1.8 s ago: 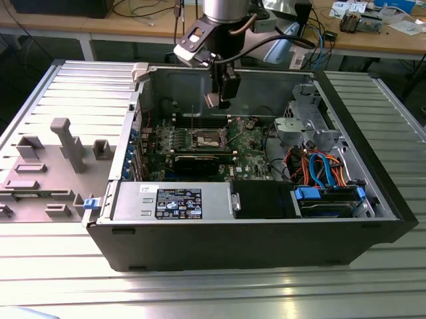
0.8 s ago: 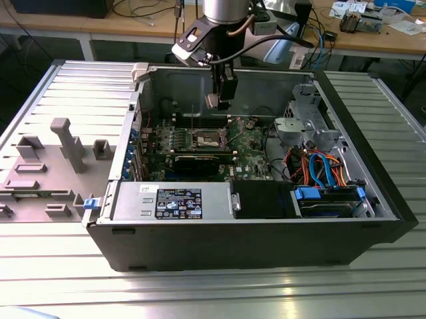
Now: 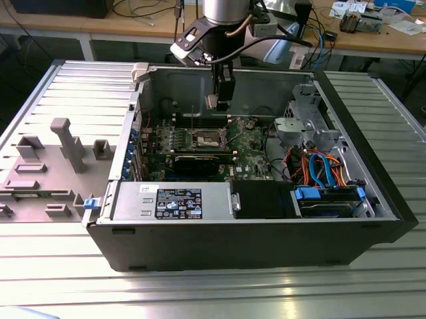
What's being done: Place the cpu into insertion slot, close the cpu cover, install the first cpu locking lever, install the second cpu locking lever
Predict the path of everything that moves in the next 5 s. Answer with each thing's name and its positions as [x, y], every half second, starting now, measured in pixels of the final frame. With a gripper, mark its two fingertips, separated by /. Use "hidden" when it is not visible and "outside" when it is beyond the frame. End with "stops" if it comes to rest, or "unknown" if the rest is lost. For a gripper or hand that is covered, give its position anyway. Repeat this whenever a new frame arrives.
silver CPU chip: [216, 102] [216, 103] [216, 104] [216, 107] [216, 108] [216, 108] [216, 109] [215, 110] [214, 113] stops
gripper: [221, 110]/[218, 97] [220, 112]/[219, 99] [219, 113]/[219, 100] [219, 116]/[218, 103] [217, 117]/[217, 105] [217, 117]/[217, 105] [217, 118]/[217, 105] [217, 119]/[216, 106] stops

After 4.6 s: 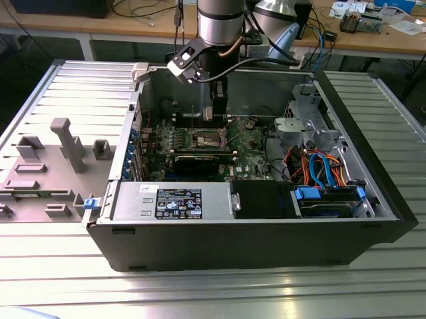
silver CPU chip: [214, 114] [214, 114] [214, 114] [214, 115] [213, 116] [212, 119] [211, 120] stops
gripper: [217, 122]/[216, 109] [217, 122]/[216, 109] [217, 122]/[216, 109] [217, 123]/[215, 110] [216, 124]/[215, 111] [214, 126]/[213, 113] [214, 129]/[213, 116] stops

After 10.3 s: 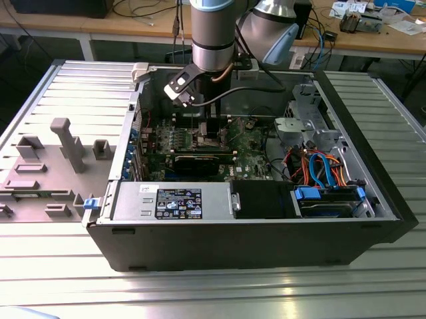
gripper: [211, 137]/[211, 124] [211, 137]/[210, 125] [211, 139]/[210, 126] [211, 141]/[210, 129] [210, 144]/[210, 131] [210, 146]/[209, 134] stops

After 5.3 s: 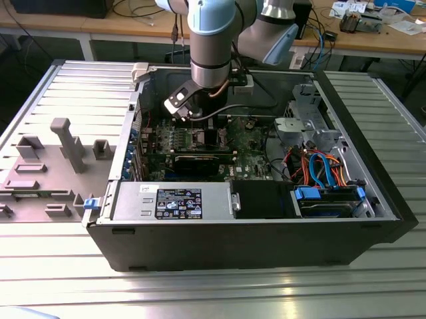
gripper: [209, 148]/[209, 132] [210, 148]/[209, 131] [209, 147]/[209, 131] [209, 147]/[209, 130] [209, 146]/[209, 130] [209, 146]/[209, 130] [210, 147]/[209, 130] [210, 146]/[209, 130] [210, 143]/[209, 134] [210, 139]/[209, 137] [210, 138]/[210, 137]

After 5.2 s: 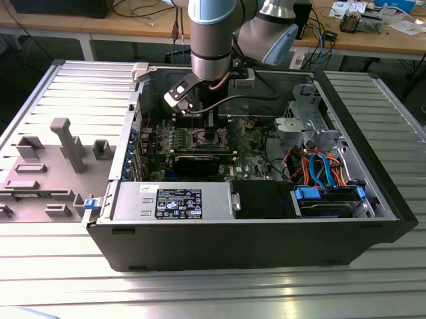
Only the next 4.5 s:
gripper: [210, 138]/[209, 137] [210, 138]/[210, 137] [209, 137]/[209, 137] [210, 135]/[210, 135] [210, 130]/[210, 129] [221, 122]/[221, 122] [226, 122]/[226, 122] [229, 122]/[229, 122] [232, 122]/[232, 122] [234, 122]/[234, 122]

